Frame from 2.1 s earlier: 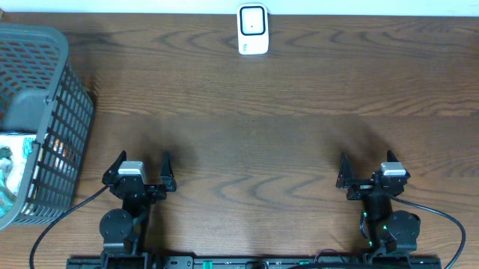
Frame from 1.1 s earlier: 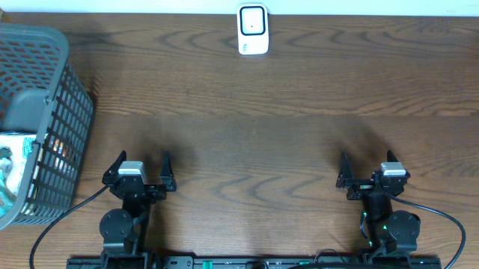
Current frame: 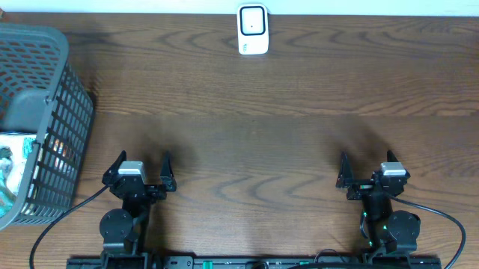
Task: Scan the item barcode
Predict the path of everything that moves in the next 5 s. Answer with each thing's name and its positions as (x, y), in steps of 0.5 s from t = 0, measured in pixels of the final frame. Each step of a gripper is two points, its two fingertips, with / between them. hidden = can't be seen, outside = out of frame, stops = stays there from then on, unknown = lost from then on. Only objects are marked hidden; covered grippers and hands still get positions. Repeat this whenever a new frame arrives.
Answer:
robot's left gripper: (127, 153)/(166, 154) (136, 151)/(174, 155) (160, 144)/(192, 167) (112, 124)/(159, 130) (78, 103)/(134, 97) outside/(12, 46) outside outside outside outside/(11, 164) outside/(14, 182)

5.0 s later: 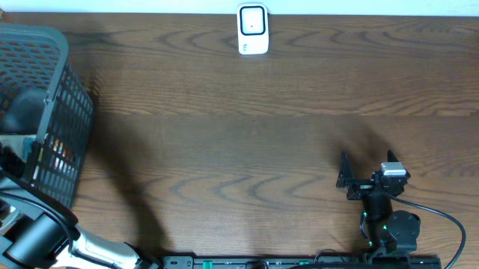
teal wipes packet: hidden hidden hidden hidden hidden hidden (244, 101) (252, 108) stops
robot's left gripper: outside/(14, 181) outside/(5, 185) outside outside (73, 25)/(75, 24) (216, 64)/(218, 64) (243, 95)/(248, 95) (228, 79)/(250, 80) (21, 42)/(67, 26) outside outside/(8, 116)

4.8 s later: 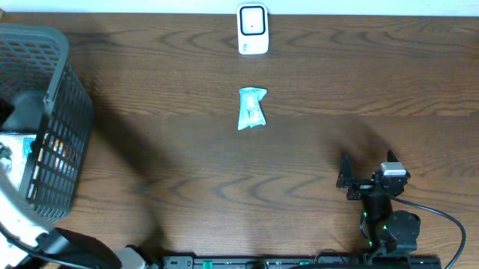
orange tissue pack: (61, 152) (61, 152) (61, 152) (61, 152) (59, 153) hidden hidden (184, 40) (219, 87) (226, 105) (237, 104)
robot's left gripper: outside (7, 153)/(34, 125) (23, 163)/(51, 137) (41, 161)/(63, 140) (52, 157)/(63, 145) (32, 120)/(33, 118) outside (184, 30)/(186, 29) (217, 79)/(219, 79) (226, 94)/(228, 94) (236, 93)/(238, 92)

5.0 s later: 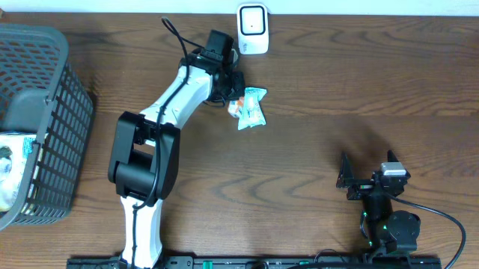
teal wipes packet: (252, 108) (260, 108) (264, 109) (265, 109) (268, 109) (273, 108) (278, 107) stops
orange tissue pack: (237, 104) (254, 102) (237, 97) (244, 106) (250, 109) (250, 106) (251, 103) (256, 107) (254, 111) (244, 110) (246, 110)
robot's left gripper: (236, 93)/(238, 92) (255, 94)/(257, 94) (241, 87)/(243, 86) (245, 96)/(248, 96) (243, 100)/(246, 99) (257, 95)/(259, 94) (256, 93)/(259, 92) (256, 97)/(262, 95) (246, 99)/(258, 97) (230, 90)/(242, 89) (228, 106)/(240, 105)

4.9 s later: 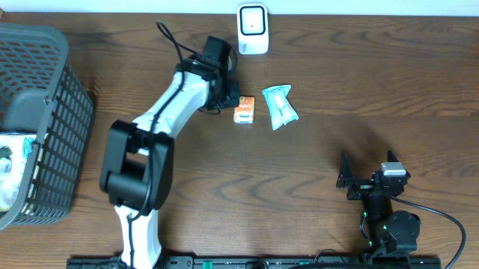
orange tissue pack: (244, 110) (255, 113) (259, 113) stops
robot's left gripper: (225, 102)/(237, 101) (248, 110)/(260, 109) (251, 101)/(263, 100) (140, 22)/(163, 20) outside outside outside outside outside/(3, 140) outside outside

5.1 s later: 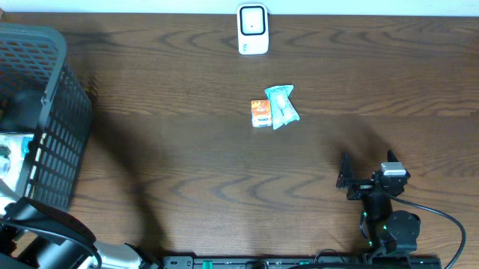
robot's left gripper: outside outside outside outside outside outside outside outside/(1, 155) outside/(6, 163) outside outside

